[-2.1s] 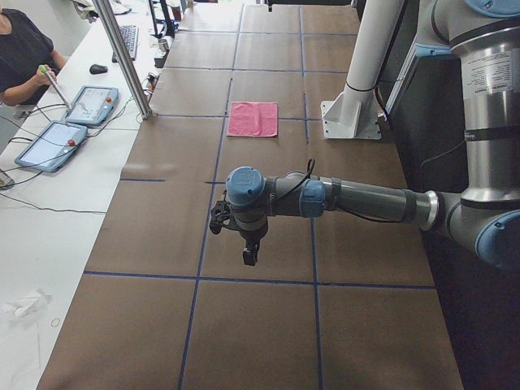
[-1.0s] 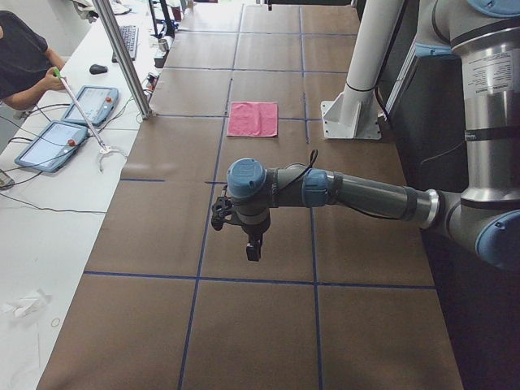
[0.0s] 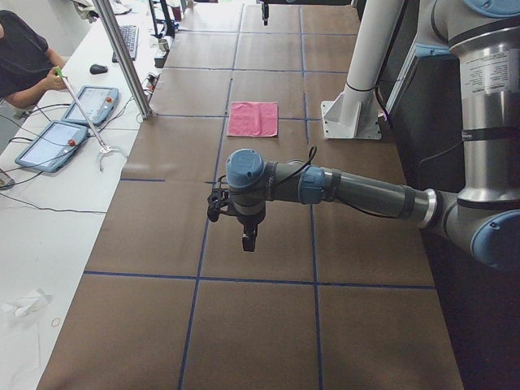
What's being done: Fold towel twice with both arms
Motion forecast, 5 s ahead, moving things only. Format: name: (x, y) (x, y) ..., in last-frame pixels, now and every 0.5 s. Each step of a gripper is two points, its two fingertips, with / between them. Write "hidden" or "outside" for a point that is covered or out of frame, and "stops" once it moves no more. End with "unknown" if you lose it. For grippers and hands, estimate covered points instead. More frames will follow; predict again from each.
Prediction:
robot's left gripper: (252, 245)/(255, 217) (250, 195)/(250, 172) (256, 159)/(252, 140) (267, 145)/(260, 129) (272, 137)/(263, 121) (273, 136)/(265, 121) (274, 135)/(265, 120) (274, 135)/(265, 120) (275, 136)/(267, 121) (281, 137)/(272, 124) (281, 139)/(272, 127)
robot's right gripper: (266, 25)/(264, 20) (265, 38)/(265, 34) (265, 59)/(267, 54) (271, 81)/(276, 75) (273, 99)/(279, 91) (272, 105)/(278, 97) (273, 106)/(278, 99) (274, 105)/(277, 102) (277, 102)/(277, 102) stops

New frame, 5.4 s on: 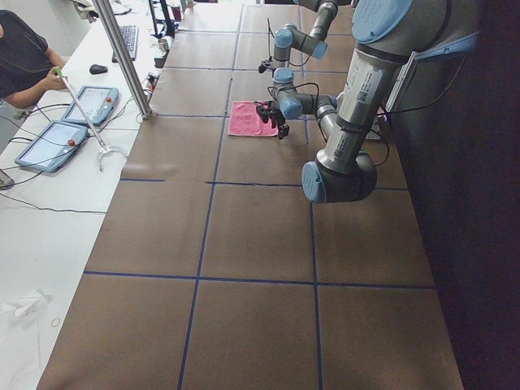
robot's left gripper: (281, 139)/(274, 128) (280, 138)/(275, 130) (279, 137)/(274, 130) (277, 135)/(276, 134) (277, 129)/(277, 129) (280, 118)/(280, 118) (274, 117)/(274, 117) (260, 120)/(260, 120) (251, 124)/(251, 123) (247, 125)/(247, 124) (244, 126)/(244, 126)
robot's right gripper: (277, 101)/(277, 101) (277, 101)/(277, 100) (277, 100)/(277, 100) (277, 100)/(277, 100) (277, 100)/(277, 100) (282, 92)/(282, 92) (276, 88)/(276, 88) (261, 90)/(261, 90) (254, 91)/(254, 90) (249, 93)/(249, 93) (245, 94)/(245, 94)

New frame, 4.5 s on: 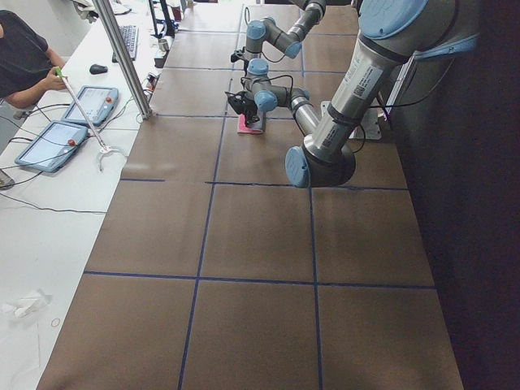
robot's left gripper: (247, 125)/(247, 125) (244, 126)/(244, 126) (243, 126)/(241, 123) (248, 126)/(240, 114) (259, 129)/(250, 119) (267, 135)/(257, 125) (267, 136)/(259, 128) (262, 132)/(262, 132) (259, 129)/(259, 128) (253, 112)/(253, 112) (257, 98)/(257, 98)
robot's right gripper: (248, 93)/(248, 93) (245, 94)/(245, 94) (242, 95)/(247, 91) (239, 83)/(249, 77) (247, 69)/(257, 64) (249, 68)/(258, 63) (249, 68)/(258, 63) (249, 68)/(258, 63) (249, 68)/(258, 63) (248, 63)/(257, 58) (249, 56)/(258, 50)

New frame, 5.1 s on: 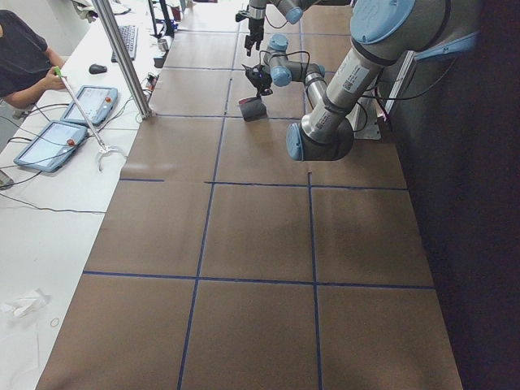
robot's left gripper: (258, 97)/(258, 97) (259, 90)/(259, 90) (256, 89)/(253, 86) (252, 86)/(244, 74) (252, 96)/(244, 82) (253, 122)/(251, 107) (253, 163)/(257, 145) (248, 208)/(260, 189) (246, 268)/(259, 243) (254, 284)/(263, 255) (255, 282)/(264, 253)
robot's right gripper: (249, 56)/(258, 50) (250, 56)/(258, 50) (251, 55)/(259, 49) (256, 51)/(264, 45) (259, 42)/(264, 36) (255, 28)/(259, 23) (259, 16)/(260, 10) (267, 6)/outside (272, 2)/outside stops

